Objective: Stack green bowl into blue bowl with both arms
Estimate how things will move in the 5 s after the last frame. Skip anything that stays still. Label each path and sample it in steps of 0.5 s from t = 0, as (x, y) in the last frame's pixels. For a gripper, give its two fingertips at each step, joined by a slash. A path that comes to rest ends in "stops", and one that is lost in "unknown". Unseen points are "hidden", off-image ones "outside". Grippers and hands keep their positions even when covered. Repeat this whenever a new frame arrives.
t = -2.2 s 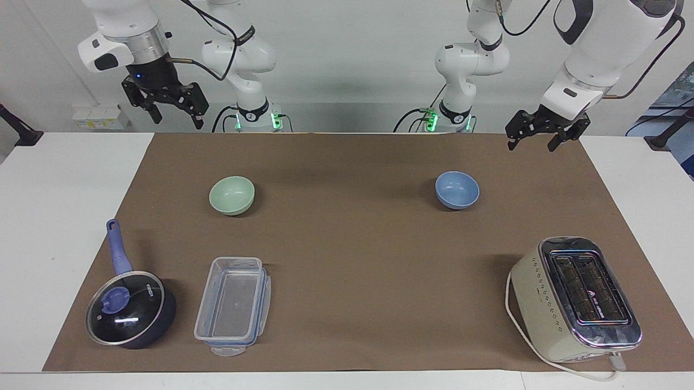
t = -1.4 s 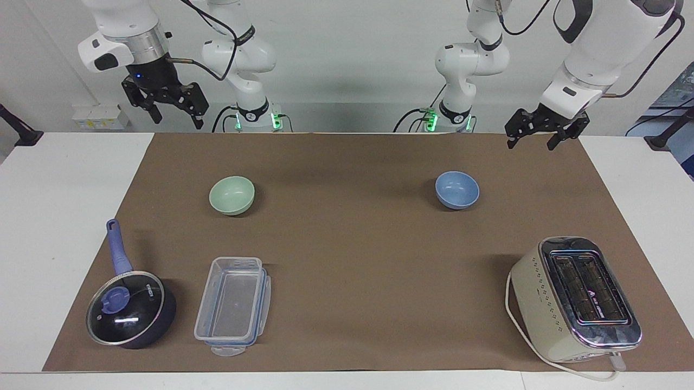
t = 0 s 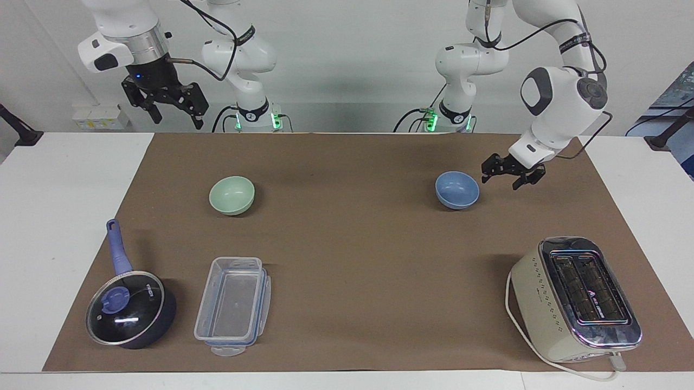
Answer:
blue bowl: (458, 191) (458, 191) (457, 191) (456, 188) (456, 180) (418, 180) (373, 183) (367, 188) stops
robot's left gripper: (483, 182)/(512, 187) (462, 189)/(487, 194) (462, 196)/(472, 198) (475, 193)/(476, 194) (471, 187)/(473, 187) (434, 187)/(435, 187) (389, 189)/(391, 190) (379, 198)/(385, 199) (398, 204)/(425, 205) (462, 202)/(490, 199) (509, 177)/(544, 175)
robot's right gripper: (160, 122)/(199, 127) (160, 122)/(198, 127) (160, 122)/(198, 127) (160, 123)/(199, 128) (160, 125)/(199, 130) (160, 125)/(199, 130) (159, 126)/(198, 131) (160, 126)/(198, 131) (161, 129)/(199, 134) (166, 160)/(201, 163) (189, 189)/(220, 191)

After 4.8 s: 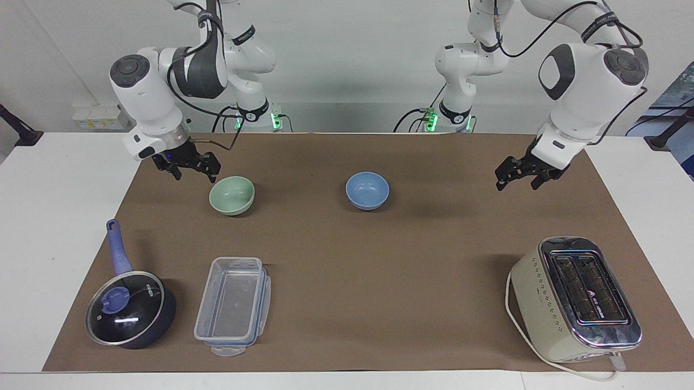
green bowl: (232, 196) (232, 196) (232, 196) (232, 196) (233, 196) (243, 189) (305, 179) (360, 176) (368, 182) stops
robot's left gripper: (499, 188)/(531, 187) (518, 156)/(555, 155) (526, 156)/(562, 154) stops
robot's right gripper: (181, 178)/(213, 181) (199, 195)/(228, 197) (204, 202)/(225, 203) (205, 202)/(222, 203) (212, 201)/(218, 201) (222, 191)/(224, 191) (288, 181)/(289, 181) (339, 181)/(340, 181) (345, 186)/(347, 185) (345, 186)/(348, 186) (338, 186)/(358, 184)

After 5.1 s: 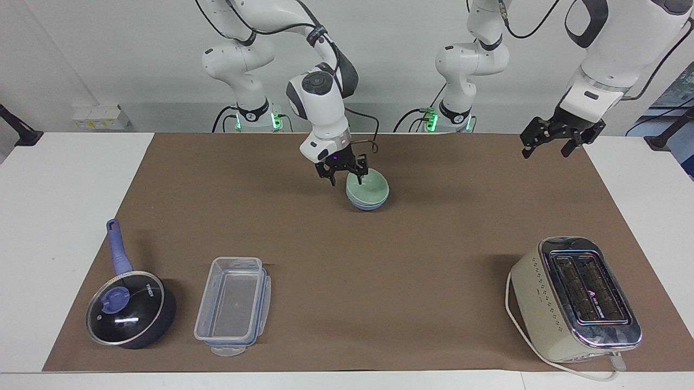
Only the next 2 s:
robot's right gripper: (336, 185)/(358, 183) (275, 174)/(306, 176) (190, 157)/(225, 162) (160, 136)/(198, 143) (159, 134)/(198, 140)

